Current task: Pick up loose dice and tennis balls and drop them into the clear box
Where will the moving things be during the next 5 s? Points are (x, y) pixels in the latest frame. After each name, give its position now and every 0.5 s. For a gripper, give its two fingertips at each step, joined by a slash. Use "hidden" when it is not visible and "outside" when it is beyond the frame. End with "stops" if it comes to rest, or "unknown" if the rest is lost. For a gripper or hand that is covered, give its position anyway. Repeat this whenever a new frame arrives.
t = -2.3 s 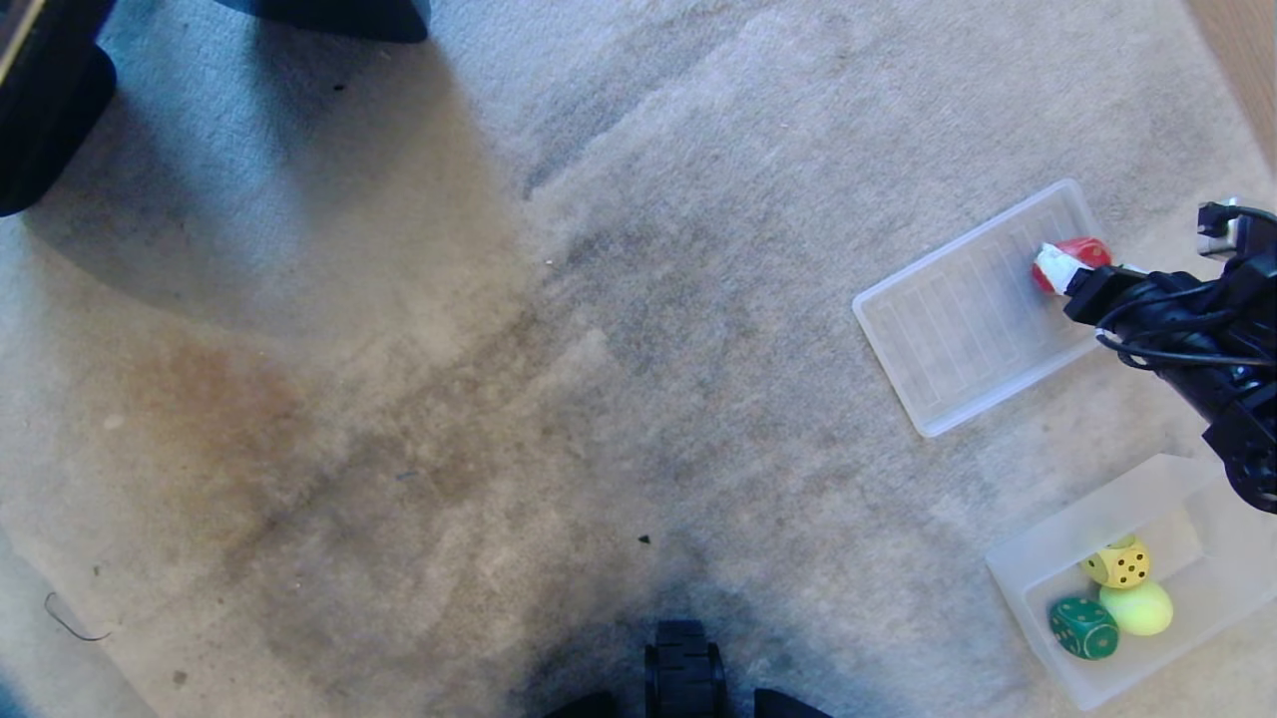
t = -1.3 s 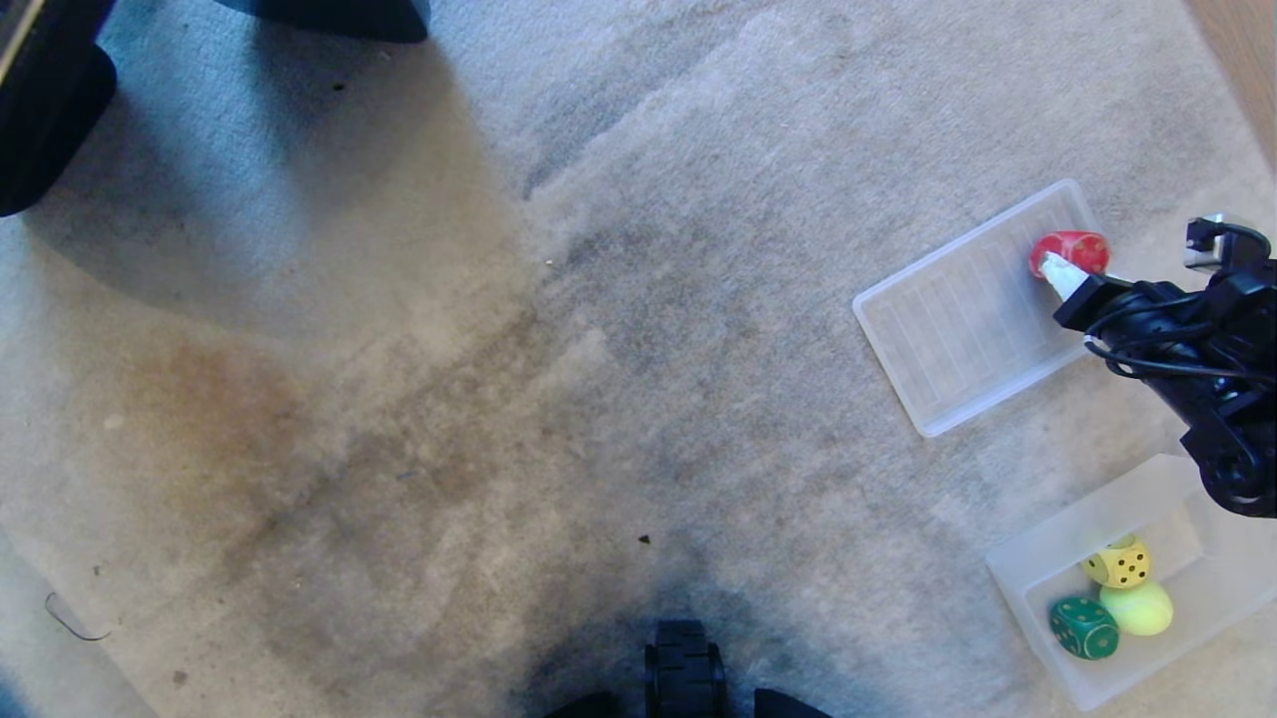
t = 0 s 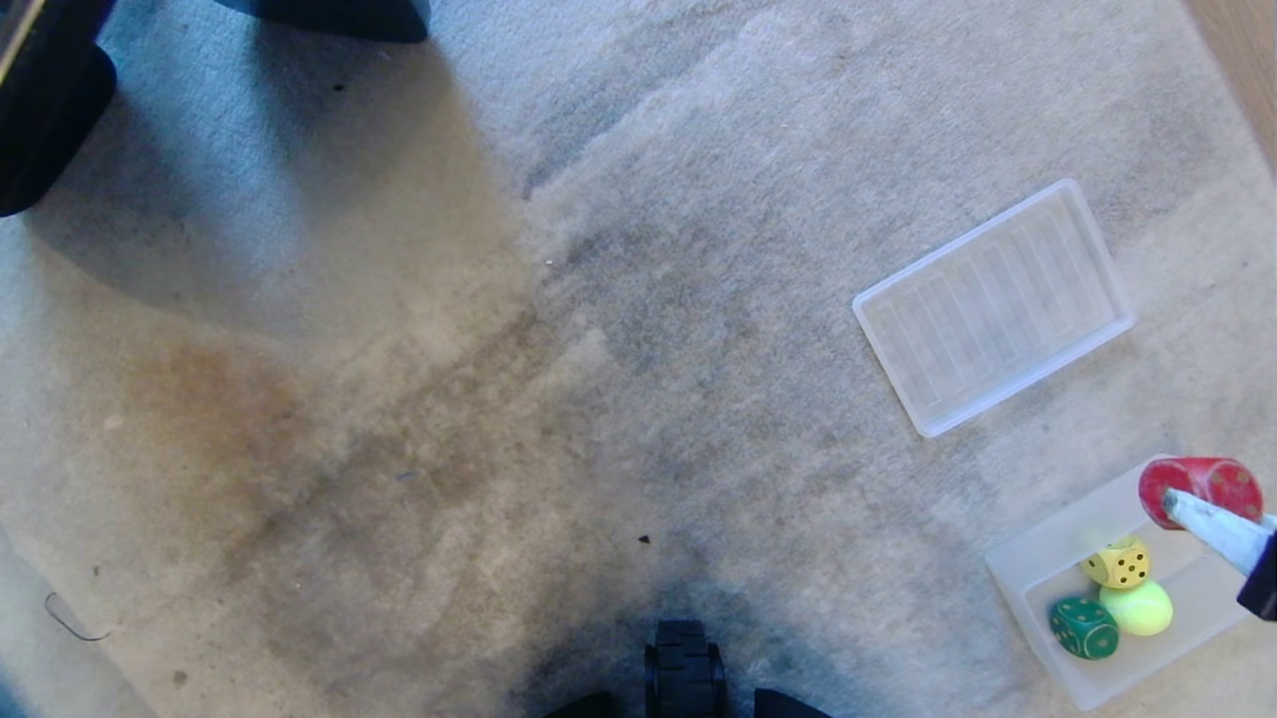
red die: (1201, 495) (1241, 665) (1261, 711) stops
robot's right gripper: (1180, 499)/(1238, 508) outside outside stops

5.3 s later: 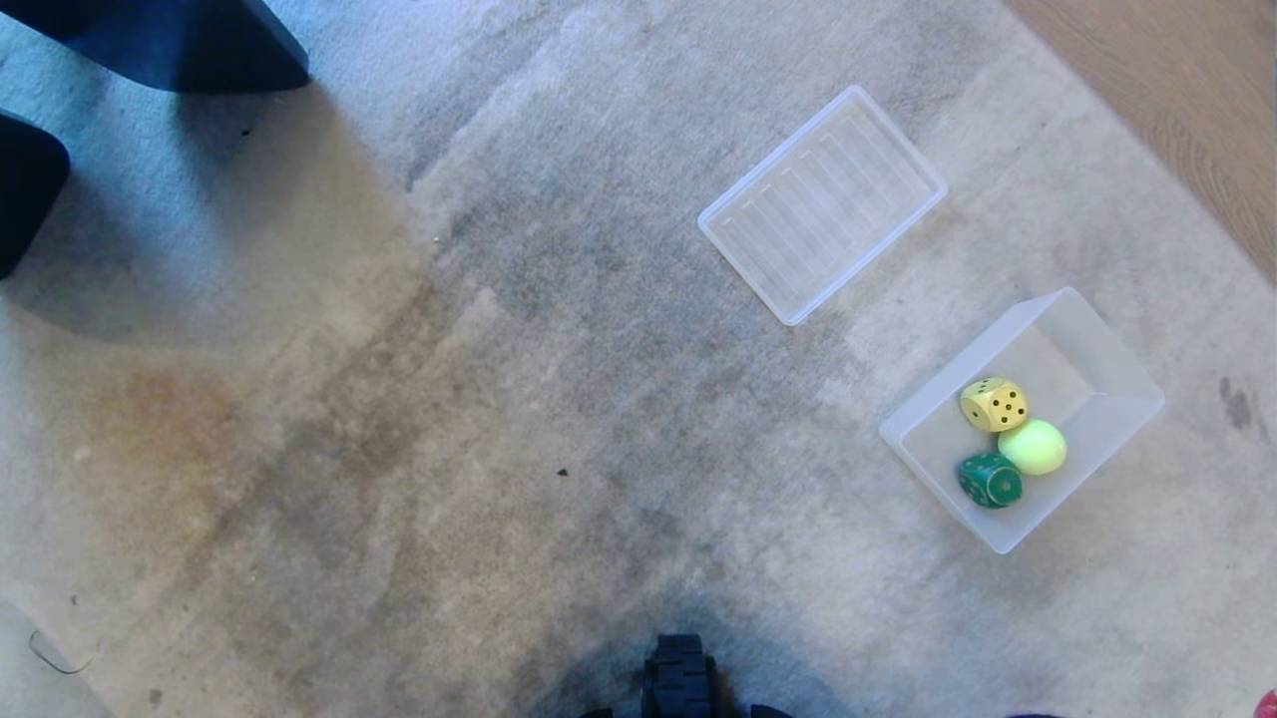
red die: (1269, 710) (1264, 622) (1123, 431) (987, 420) (940, 444) (934, 447) (934, 447) (934, 447) (934, 447) (929, 451) (913, 466)
robot's right gripper: outside outside (1093, 419)/(1144, 441) (976, 418)/(1014, 442) (974, 426)/(1043, 462) (1112, 485)/(1176, 509) (1275, 714)/outside outside stops

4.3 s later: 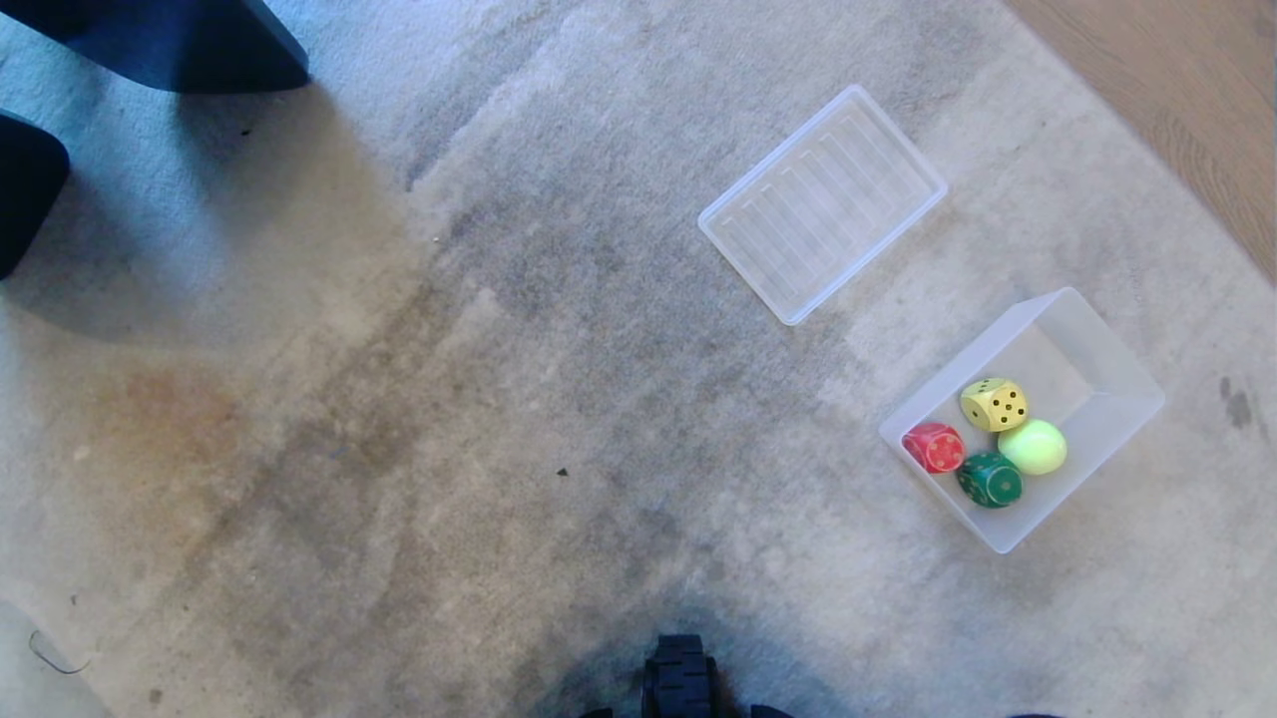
red die: (934, 447) (919, 460) (902, 479) (891, 499) (879, 520) (871, 541) (864, 564) (860, 591) (858, 617) (856, 642) (899, 668)
yellow tennis ball: hidden hidden (20, 10) (110, 67) (200, 124) (263, 174) (311, 221) (347, 261) (371, 295) (395, 329) (458, 320)

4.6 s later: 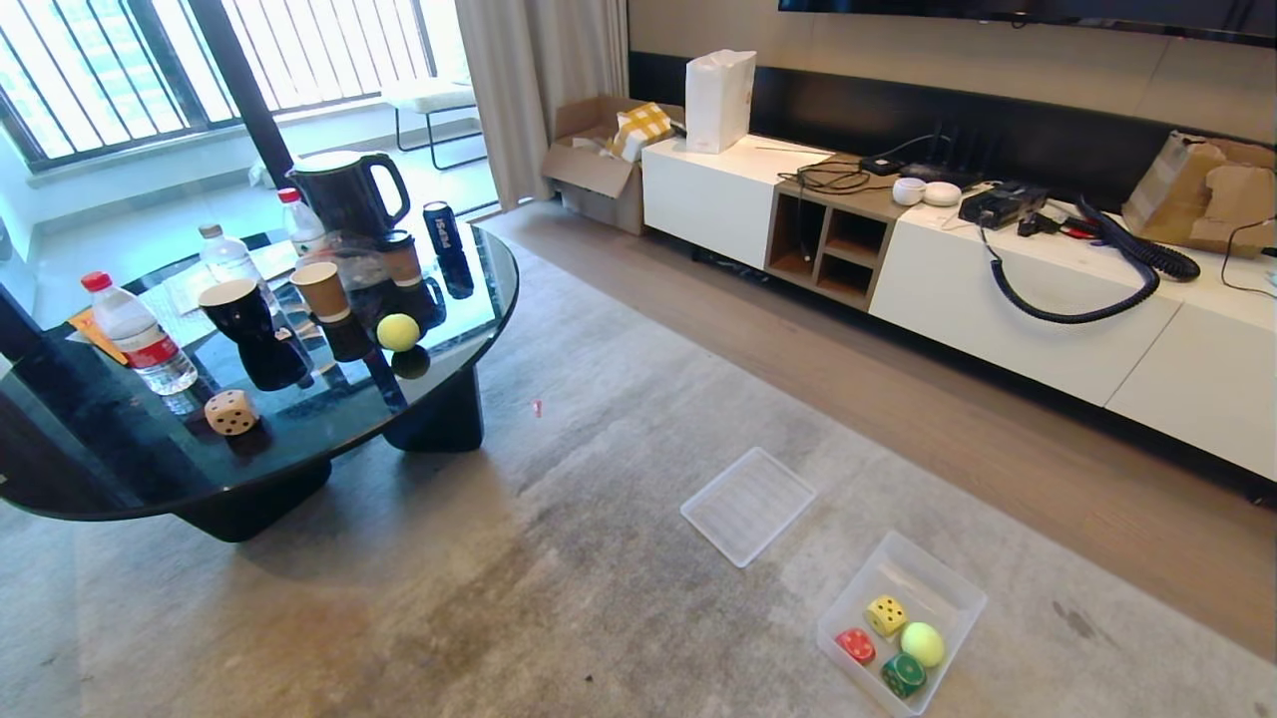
red die: (856, 644) (909, 674) (962, 704) hidden hidden hidden hidden hidden hidden hidden hidden
yellow tennis ball: (397, 331) (473, 318) (548, 305) (639, 300) (741, 300) (826, 307) (844, 337) (864, 371) (891, 415) (924, 472) (961, 536)

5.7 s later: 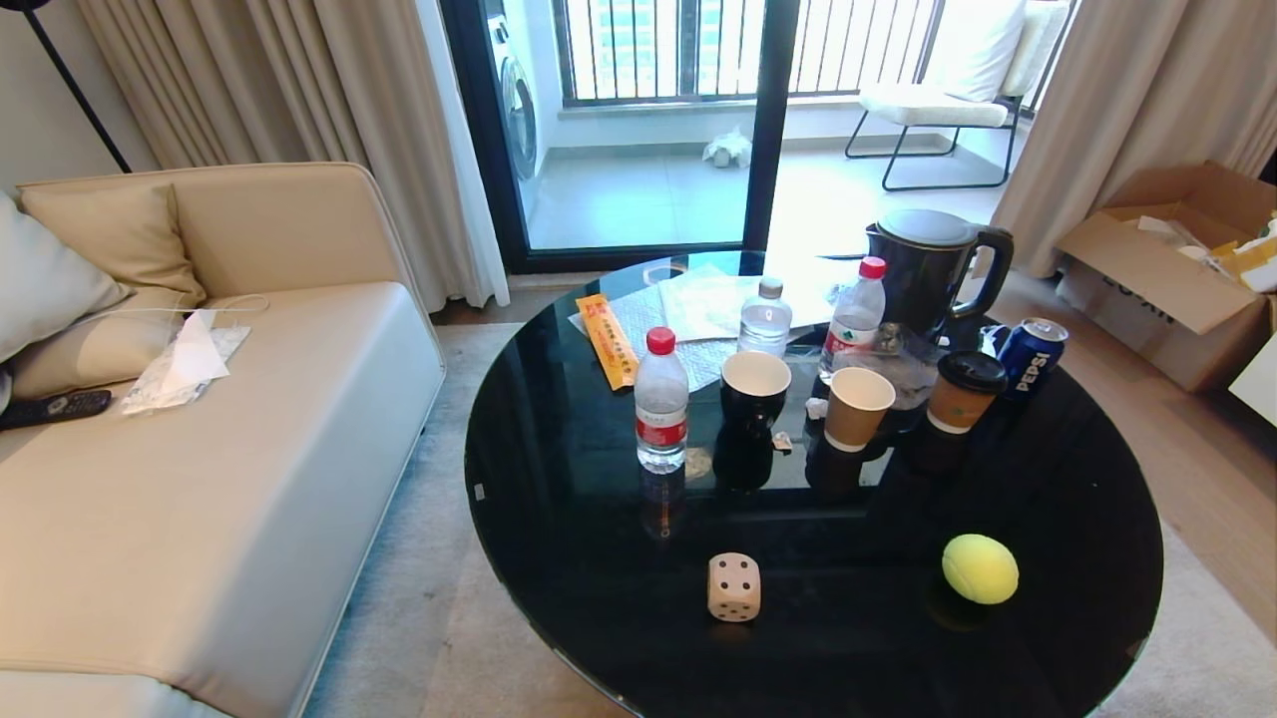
yellow tennis ball: (980, 568) (980, 568) (980, 568) (980, 568) (980, 568) (980, 568) (980, 568) (995, 572) (1024, 574) (1136, 595) (1257, 672)
robot's right gripper: outside outside (1110, 492)/(1124, 493) (982, 518)/(1047, 517) (941, 549)/(1021, 546) (930, 543)/(1013, 541) (932, 550)/(1019, 550) (953, 556)/(1004, 556) (975, 555)/(1026, 556) (1058, 556)/(1121, 557) (1234, 709)/outside

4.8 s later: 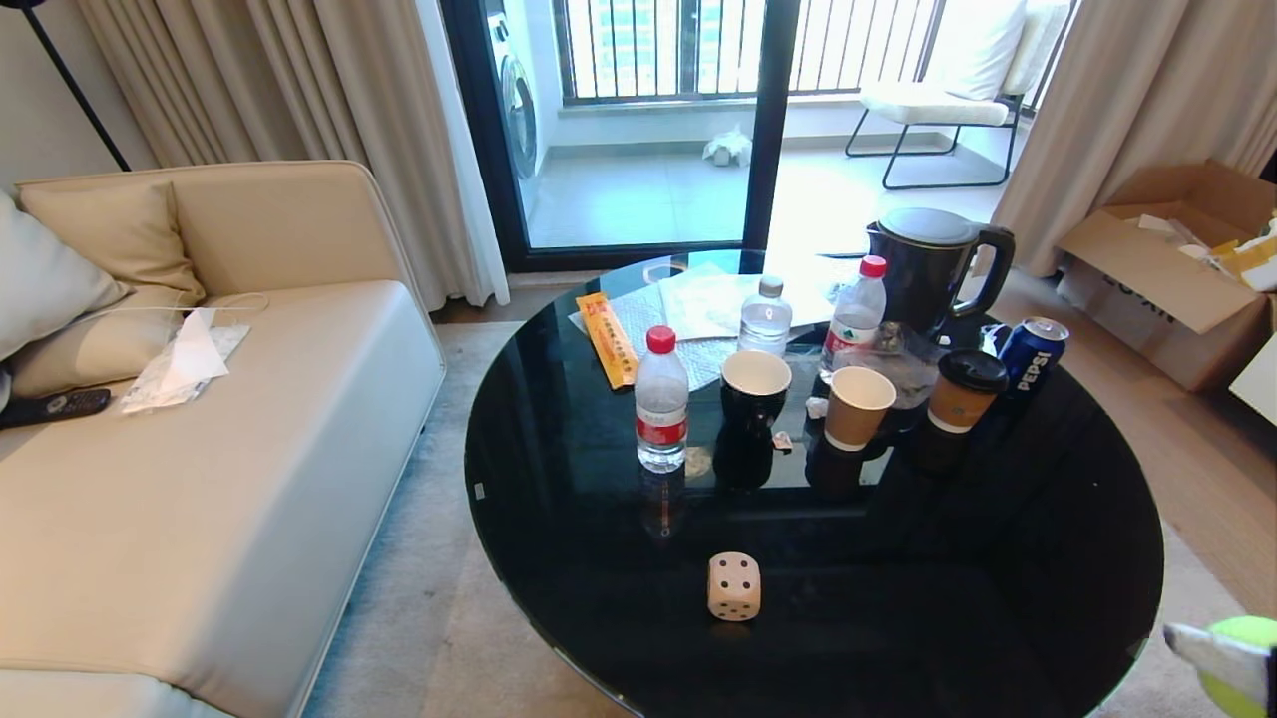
robot's right gripper: (1172, 622)/(1246, 623) outside outside stops

